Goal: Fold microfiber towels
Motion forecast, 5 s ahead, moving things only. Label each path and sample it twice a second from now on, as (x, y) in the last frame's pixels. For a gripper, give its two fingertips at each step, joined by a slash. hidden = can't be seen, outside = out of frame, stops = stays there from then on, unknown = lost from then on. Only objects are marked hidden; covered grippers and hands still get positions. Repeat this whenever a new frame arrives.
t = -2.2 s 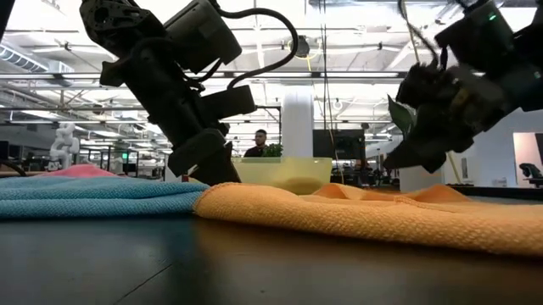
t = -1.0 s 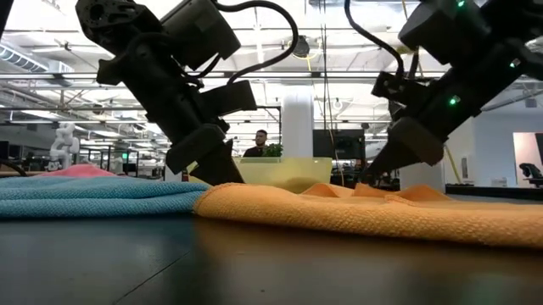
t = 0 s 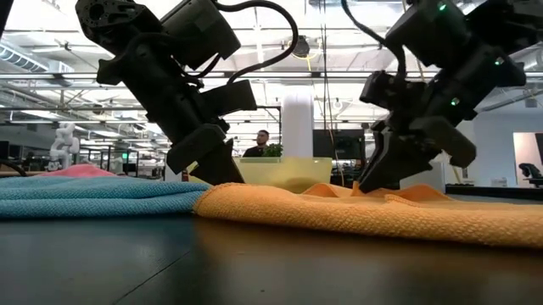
orange microfiber towel: (375, 213) (378, 209) (384, 209) (392, 210) (392, 211) (392, 212) (392, 215) stops
left gripper: (248, 194)/(241, 193) (247, 193)/(240, 192) (249, 193)/(243, 192) (273, 178)/(270, 176) (276, 176)/(272, 174) (303, 173)/(300, 170) (365, 171)/(368, 164) (411, 172)/(419, 163) (398, 191)/(404, 184) (394, 198)/(399, 192) (414, 198)/(410, 193)
right gripper: (361, 191)/(359, 182) (353, 169)/(355, 164) (382, 169)/(385, 170) (402, 178)/(406, 178) (399, 193)/(401, 177) (397, 202)/(399, 176) outside outside outside outside outside

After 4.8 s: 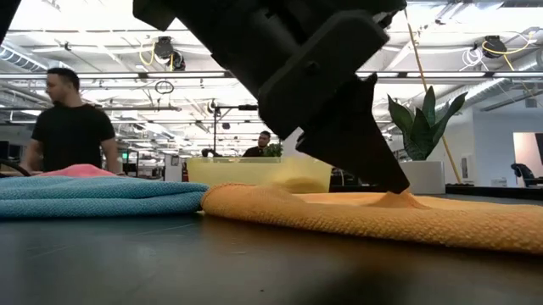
orange microfiber towel: (392, 218) (392, 218) (392, 215) (385, 169) (380, 141) (383, 137) (397, 125) (406, 143) (404, 162) (407, 133) (406, 167)
left gripper: (400, 191)/(406, 186) (434, 208)/(416, 203) (401, 190)/(407, 185) (353, 67)/(358, 65) (323, 1)/(328, 0) (331, 3)/(336, 0) outside (299, 54)/(301, 50) (288, 88)/(286, 85) (301, 20)/(304, 16) (290, 92)/(288, 89)
right gripper: outside outside outside outside outside outside outside outside (495, 133)/(498, 129) outside (537, 100)/(540, 97)

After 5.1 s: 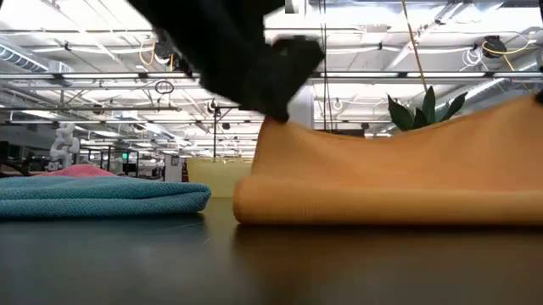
orange microfiber towel: (407, 174) (407, 191) (402, 194) (397, 197) (393, 201) (381, 200) (376, 201) (377, 204) (375, 204) (376, 206) (378, 208)
left gripper: (283, 121)/(279, 119) (287, 156)/(277, 154) (277, 162)/(269, 160) (267, 169)/(261, 165) (263, 183)/(257, 180) (258, 168)/(253, 166) (268, 156)/(255, 154) (271, 180)/(249, 178) (270, 189)/(249, 186) (275, 178)/(252, 177) (275, 180)/(252, 182)
right gripper: (537, 100)/(540, 97) (511, 170)/(512, 166) (493, 173)/(495, 169) (476, 177)/(478, 172) (469, 185)/(471, 181) (464, 183)/(465, 178) (451, 163)/(453, 158) (440, 174)/(448, 172) (450, 177)/(454, 165) (477, 177)/(466, 147) (501, 197)/(478, 160)

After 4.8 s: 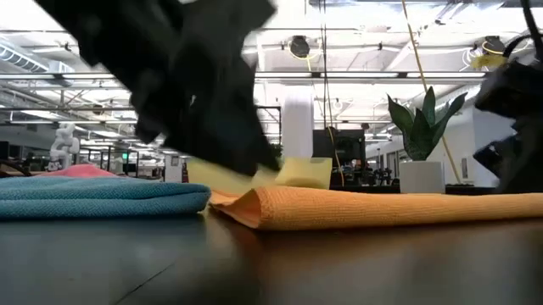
orange microfiber towel: (378, 208) (378, 208) (389, 208) (408, 209) (426, 210) (440, 211) (449, 212) (454, 213) (456, 211) (463, 201) (467, 188)
left gripper: (277, 170)/(251, 175) (273, 194)/(254, 191) (312, 167)/(287, 172) (328, 192)/(290, 195) (342, 186)/(311, 190) (368, 151)/(349, 162) (405, 121)/(385, 136) (465, 59)/(441, 79) (504, 109)/(486, 126) (447, 228)/(454, 217) (475, 200)/(495, 183)
right gripper: (497, 194)/(475, 157) (507, 202)/(482, 165) (476, 164)/(472, 131) (465, 186)/(464, 143) (484, 180)/(462, 140) (504, 159)/(463, 125) outside outside outside outside outside

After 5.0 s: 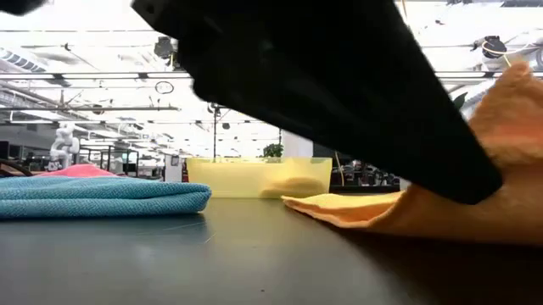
orange microfiber towel: (467, 188) (454, 163) (445, 172) (446, 176) (449, 166) (451, 149) (454, 131) (449, 155) (443, 174) (437, 185) (431, 197)
left gripper: (475, 200)/(495, 183) (413, 133)/(426, 119) (387, 151)/(398, 139) (383, 159)/(394, 147) (390, 124)/(400, 115) (398, 63)/(409, 57) (407, 3)/(417, 0) (365, 84)/(373, 79) (338, 136)/(340, 130) (334, 142)/(323, 139) (329, 148)/(307, 147)
right gripper: outside outside outside outside outside outside outside outside (487, 122)/(491, 119) (462, 147)/(466, 144) (438, 173)/(442, 169)

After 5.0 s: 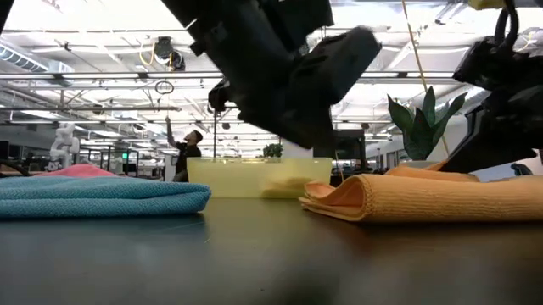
orange microfiber towel: (431, 197) (433, 199) (433, 198) (433, 198) (422, 200) (422, 199) (428, 202) (430, 203) (439, 205) (442, 206) (437, 207)
left gripper: (329, 148)/(307, 147) (329, 191)/(311, 188) (326, 194)/(309, 190) (367, 175)/(339, 174) (329, 195)/(304, 196) (398, 172)/(365, 172) (355, 184)/(333, 190) (383, 189)/(351, 188) (420, 156)/(390, 163) (406, 162)/(385, 170) (349, 208)/(339, 209)
right gripper: (438, 173)/(442, 169) (441, 181)/(445, 177) (448, 182)/(453, 174) (445, 147)/(446, 142) (443, 186)/(448, 183) (481, 142)/(473, 103) (526, 195)/(493, 137) (508, 193)/(496, 149) (524, 178)/(501, 136) (521, 177)/(500, 137) (494, 192)/(496, 156)

